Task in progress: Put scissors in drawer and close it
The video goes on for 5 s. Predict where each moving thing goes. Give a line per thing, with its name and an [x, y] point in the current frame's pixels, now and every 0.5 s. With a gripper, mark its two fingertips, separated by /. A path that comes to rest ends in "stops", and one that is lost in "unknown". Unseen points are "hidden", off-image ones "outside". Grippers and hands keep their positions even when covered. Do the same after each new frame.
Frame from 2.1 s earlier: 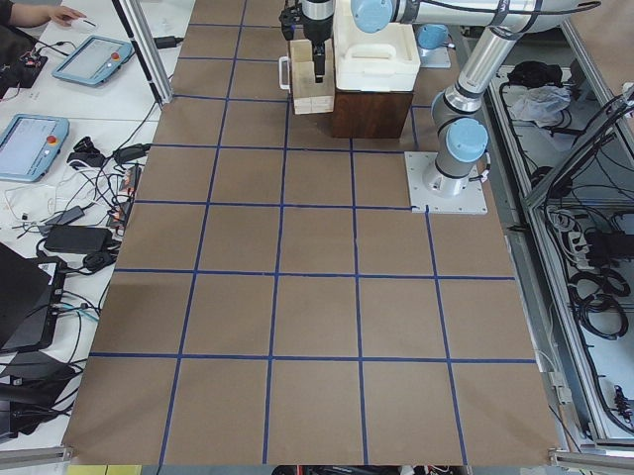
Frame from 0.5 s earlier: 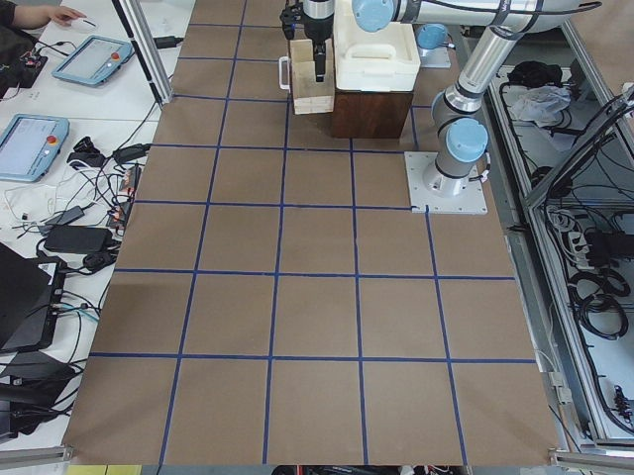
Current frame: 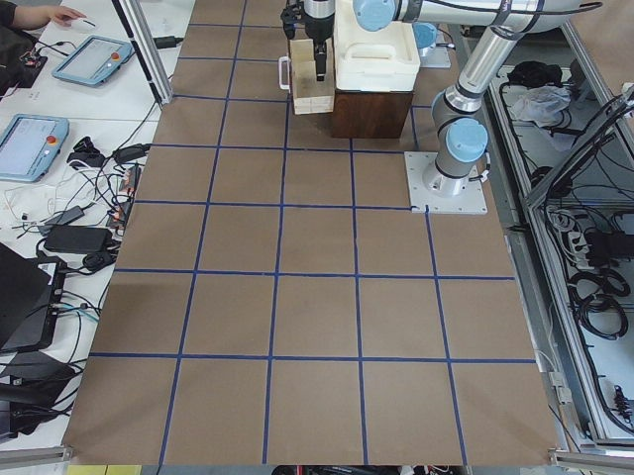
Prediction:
robot's right gripper: outside outside outside outside [311, 0]/outside [309, 3]/outside [306, 3]/[298, 1] outside outside outside outside

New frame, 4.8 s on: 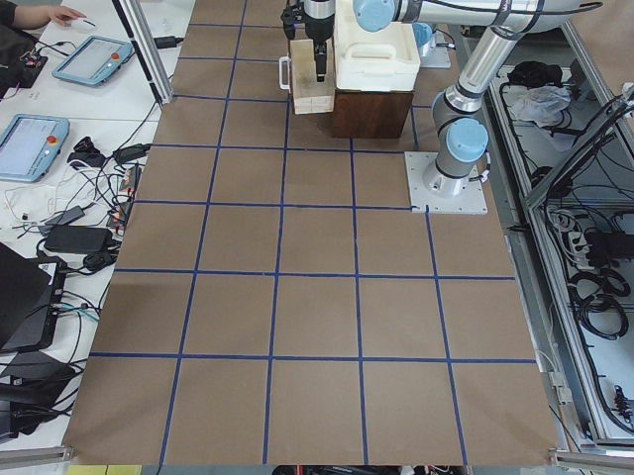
orange-handled scissors: hidden hidden [284, 15] [292, 31] [301, 47] [306, 59] [306, 64] [307, 69] [308, 75] [308, 79] [308, 82]
robot's right gripper: outside outside [286, 10]/[277, 7] [294, 31]/[285, 29] [305, 47]/[296, 45] [310, 57]/[301, 55] [307, 62]/[299, 61] [308, 67]/[299, 65] [309, 67]/[300, 66] [313, 64]/[293, 61] [306, 45]/[283, 37]

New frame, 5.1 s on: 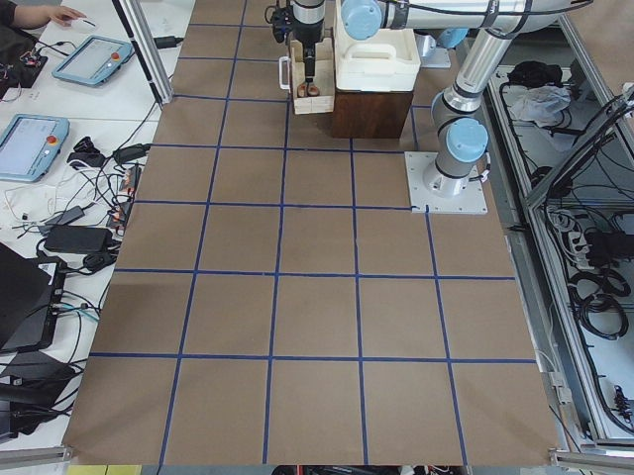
robot's left gripper: [309, 82]/[307, 59] [311, 78]/[309, 55] [309, 80]/[307, 58] [295, 80]/[294, 58] [262, 79]/[265, 58] [249, 90]/[253, 70] [255, 97]/[257, 79] [266, 100]/[267, 83] [272, 99]/[273, 82] [278, 100]/[278, 83] [283, 99]/[283, 83]
robot's right gripper: [304, 39]/[281, 30] outside outside outside outside outside outside outside stops

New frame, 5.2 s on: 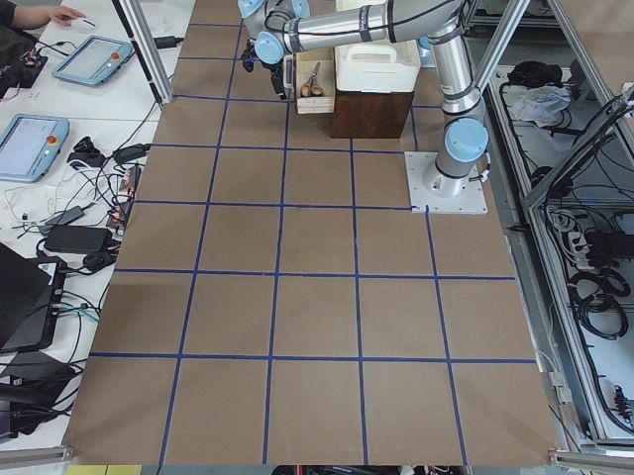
orange-handled scissors: [312, 82] [317, 82] [322, 81] [326, 81] [326, 81] [328, 81] [330, 81] [331, 81] hidden hidden hidden
wooden drawer with white handle: [315, 75] [320, 75] [326, 75] [330, 75] [330, 75] [332, 75] [334, 75] [337, 75] [343, 74] [347, 74] [348, 74]
robot's left gripper: [285, 99]/[284, 84] [291, 99]/[290, 84] [300, 99]/[298, 85] [305, 102]/[302, 88] [296, 102]/[292, 87] [296, 97]/[292, 82] [304, 97]/[299, 82] [311, 97]/[307, 83] [316, 97]/[311, 84] [321, 96]/[316, 84] [324, 97]/[318, 85]

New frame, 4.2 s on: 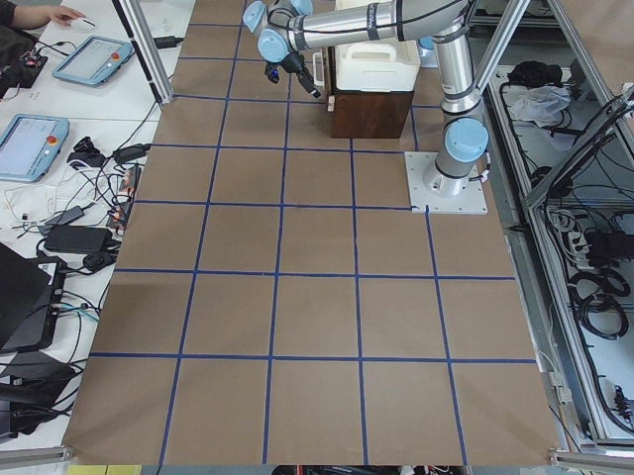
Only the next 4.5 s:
robot's left gripper: [318, 97]/[313, 84] [323, 96]/[317, 84] [325, 97]/[319, 85] [326, 97]/[321, 85] [325, 95]/[319, 83] [306, 96]/[300, 82] [282, 94]/[276, 78] [264, 89]/[261, 70] [255, 82]/[258, 62] [267, 79]/[269, 59]

